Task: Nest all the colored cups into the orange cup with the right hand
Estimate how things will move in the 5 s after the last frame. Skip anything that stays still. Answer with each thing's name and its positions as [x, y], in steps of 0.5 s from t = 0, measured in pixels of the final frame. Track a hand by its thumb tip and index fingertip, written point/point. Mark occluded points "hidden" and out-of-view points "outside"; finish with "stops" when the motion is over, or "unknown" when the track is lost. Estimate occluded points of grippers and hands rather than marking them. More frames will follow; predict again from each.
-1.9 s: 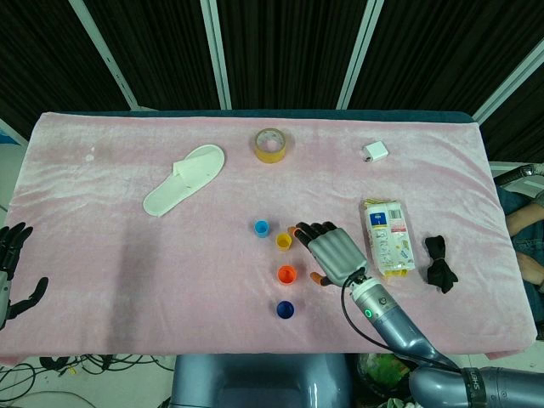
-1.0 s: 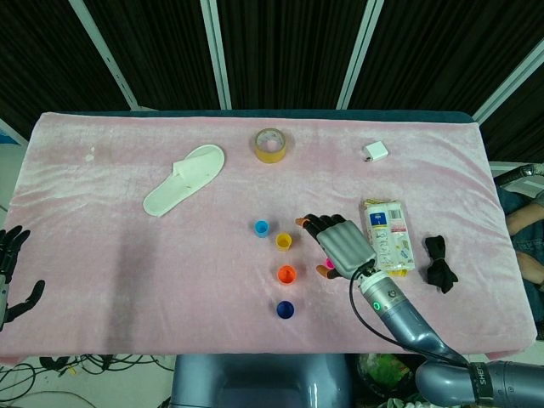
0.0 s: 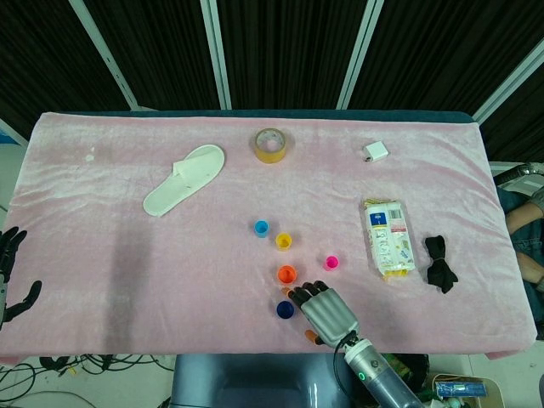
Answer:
dark blue cup: [285, 309] [285, 309] [284, 312] [284, 312] [286, 295] [287, 276] stops
left robot hand: [38, 282]/[26, 231] [37, 281]/[23, 231] [35, 280]/[21, 230] [35, 280]/[21, 230] [34, 280]/[20, 230] [32, 279]/[18, 229] [31, 278]/[15, 228] [30, 278]/[14, 228] stops
right robot hand: [306, 332]/[283, 290] [297, 329]/[277, 294] [290, 326]/[274, 301] [286, 322]/[275, 303] [287, 305]/[278, 286] [287, 286]/[279, 268] [288, 283]/[280, 265] [293, 286]/[274, 245] [290, 265]/[272, 221] [284, 255]/[271, 220] [282, 253]/[272, 225]

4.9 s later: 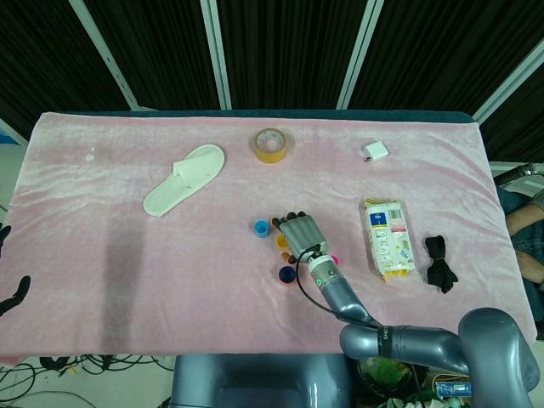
yellow cup: [283, 241] [282, 241] [282, 242] [285, 258] [287, 275] stops
right robot hand: [282, 253]/[272, 224] [281, 251]/[274, 229] [282, 250]/[276, 234] [286, 266]/[279, 249] [289, 283]/[280, 266] [288, 283]/[280, 266] [285, 275]/[269, 246] [274, 255]/[261, 223] [265, 244]/[253, 214] [260, 241]/[256, 225] [261, 242]/[256, 226]

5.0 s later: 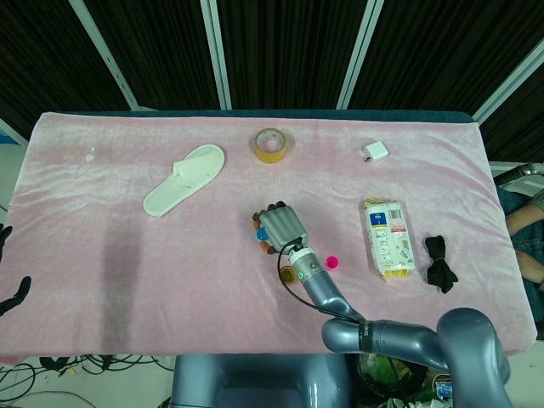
light blue cup: [264, 234] [277, 258] [287, 274] stops
pink cup: [332, 263] [332, 263] [332, 263] [332, 263] [332, 263] [332, 263] [332, 263] [331, 262] [330, 261] [324, 259] [293, 263]
right robot hand: [261, 242]/[256, 226] [275, 266]/[269, 250] [286, 282]/[279, 266] [290, 285]/[283, 268] [293, 288]/[279, 258] [318, 278]/[304, 241] [331, 273]/[320, 241] [331, 272]/[324, 248] [330, 270]/[325, 254] [324, 267]/[319, 252] [293, 271]/[286, 256]

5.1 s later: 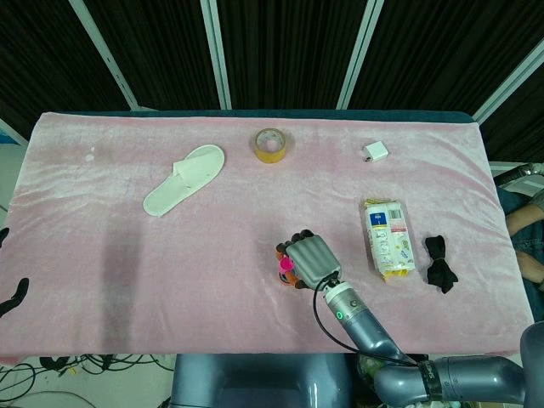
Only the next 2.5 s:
right robot hand: [286, 272]/[279, 257] [290, 276]/[282, 261] [295, 280]/[285, 264] [321, 277]/[301, 224] [388, 286]/[384, 227] [422, 296]/[421, 241]

